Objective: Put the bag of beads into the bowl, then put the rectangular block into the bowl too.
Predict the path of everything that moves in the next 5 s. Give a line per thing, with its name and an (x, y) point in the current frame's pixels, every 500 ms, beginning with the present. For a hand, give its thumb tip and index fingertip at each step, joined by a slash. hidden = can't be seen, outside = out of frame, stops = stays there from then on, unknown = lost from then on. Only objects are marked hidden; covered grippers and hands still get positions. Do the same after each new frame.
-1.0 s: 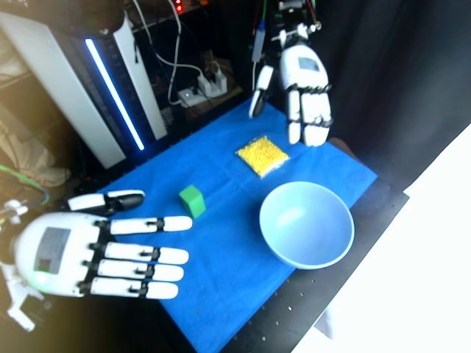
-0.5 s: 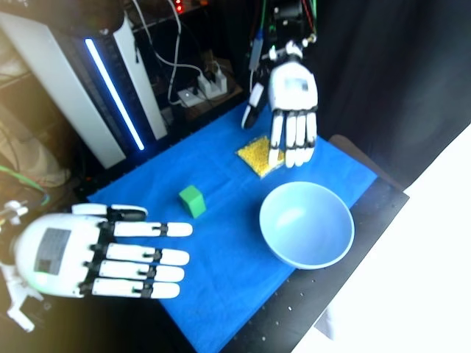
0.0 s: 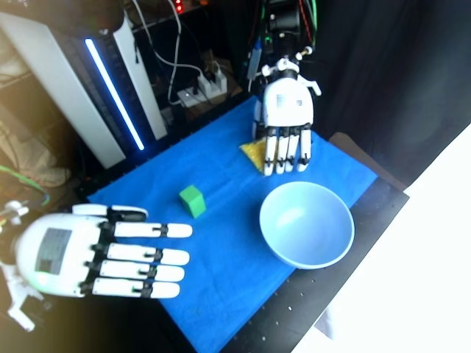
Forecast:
bag of yellow beads: (265, 154) (275, 132) (308, 118) (297, 206) (296, 234) (298, 229) stops
green rectangular block: (192, 201) (192, 201) (192, 201) (192, 201) (192, 201) hidden (192, 201) (193, 201) (199, 191) (208, 175) hidden
left robot hand: (146, 215)/(191, 230) (148, 215)/(193, 230) (152, 215)/(197, 231) (157, 212)/(202, 227) (160, 196)/(207, 207) (164, 179)/(214, 184) (177, 184)/(225, 186) (182, 196)/(223, 203) (190, 190)/(227, 200) (201, 174)/(236, 183) (271, 173)/(304, 184)
right robot hand: (256, 139)/(268, 174) (267, 126)/(279, 144) (296, 103)/(322, 128) (288, 157)/(348, 202) (287, 142)/(350, 176) (270, 104)/(321, 116) (254, 97)/(301, 103) (251, 101)/(296, 111) (249, 103)/(293, 117) (248, 104)/(290, 120) (249, 106)/(292, 123)

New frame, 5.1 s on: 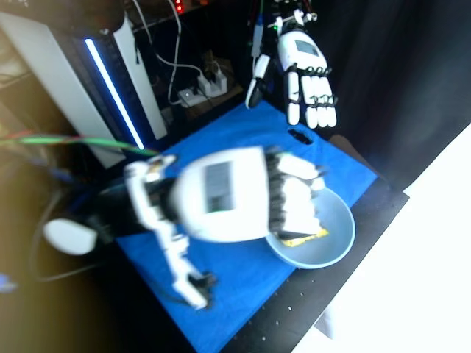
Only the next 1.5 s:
left robot hand: (288, 174)/(321, 185) (288, 169)/(389, 163) (247, 143)/(345, 106) (134, 152)/(142, 161)
right robot hand: (249, 107)/(293, 124) (252, 110)/(298, 124) (252, 104)/(305, 118) (226, 76)/(291, 79)

